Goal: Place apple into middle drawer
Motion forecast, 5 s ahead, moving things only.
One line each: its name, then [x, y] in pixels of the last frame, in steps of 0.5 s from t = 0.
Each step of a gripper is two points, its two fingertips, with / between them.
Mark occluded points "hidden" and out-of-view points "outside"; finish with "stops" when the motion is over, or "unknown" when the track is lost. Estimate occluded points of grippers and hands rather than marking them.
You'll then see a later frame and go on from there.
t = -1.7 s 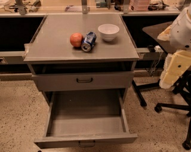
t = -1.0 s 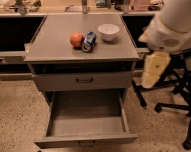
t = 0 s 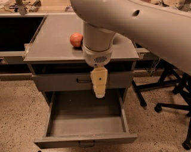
robot gripper with yellow fingers: [100, 97]/[97, 47] [104, 80]/[103, 37] [103, 61]/[103, 26] [98, 49]/[100, 18] [95, 48]/[98, 18] [87, 47]/[92, 20] [79, 47]/[86, 22] [73, 47]/[81, 23] [72, 47]/[78, 25] [71, 46]/[78, 29] [71, 47]/[76, 32]

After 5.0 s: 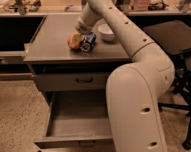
red apple: [74, 42] [74, 42] [74, 41] [70, 42] [61, 42] [53, 43] [44, 48] [36, 53] [31, 58] [37, 71] [43, 83]
robot gripper with yellow fingers: [71, 47]/[76, 32] [71, 47]/[75, 34] [71, 48]/[73, 35] [68, 49]/[69, 36] [61, 50]/[60, 37] [53, 51]/[50, 38] [46, 56]/[40, 41] [40, 61]/[31, 47] [36, 65]/[24, 52] [42, 78]/[30, 65] [48, 91]/[35, 78]

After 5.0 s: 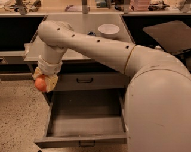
red apple: [43, 83] [42, 86] [46, 91] [51, 95] [63, 100] [73, 105] [74, 107] [73, 108] [75, 112] [76, 116] [78, 119]
robot gripper with yellow fingers: [48, 91]/[35, 78] [49, 93]/[34, 82] [53, 96]/[38, 88] [59, 99]/[44, 94] [70, 104]/[56, 99] [81, 109]/[66, 104] [82, 112]/[67, 107] [81, 111]/[66, 107] [81, 115]/[67, 111] [82, 118]/[69, 115] [85, 121]/[68, 116]

